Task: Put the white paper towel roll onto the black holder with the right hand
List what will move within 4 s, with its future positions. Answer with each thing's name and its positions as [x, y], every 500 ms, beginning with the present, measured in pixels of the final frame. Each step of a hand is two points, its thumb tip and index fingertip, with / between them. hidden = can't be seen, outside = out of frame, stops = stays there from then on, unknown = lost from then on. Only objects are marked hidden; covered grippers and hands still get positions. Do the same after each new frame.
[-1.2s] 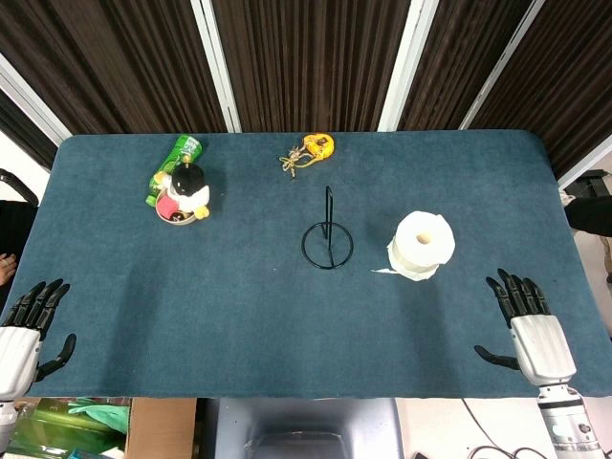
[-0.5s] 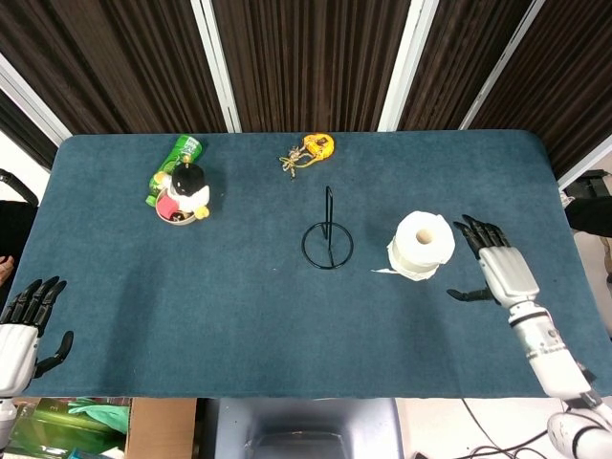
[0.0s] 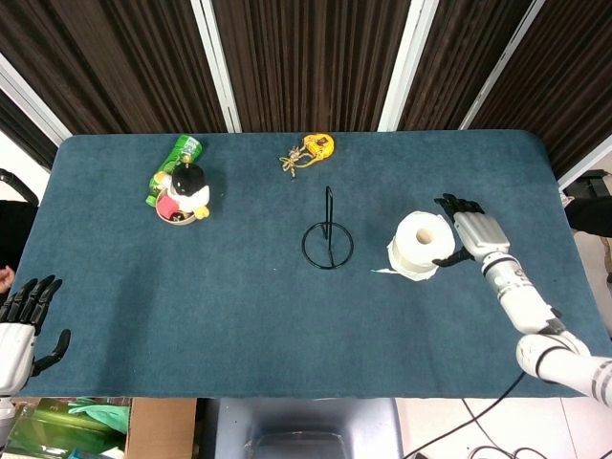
white paper towel roll: [421, 246] [419, 246] [417, 234] [405, 198] [376, 172] [346, 181] [335, 205] [330, 232] [329, 234]
right robot hand: [433, 261]/[435, 200] [422, 265]/[424, 207] [418, 255]/[421, 200] [408, 225]/[418, 163] [379, 204]/[391, 131] [348, 207]/[355, 140] [344, 214]/[349, 143] [379, 241]/[381, 162] [425, 279]/[423, 203]

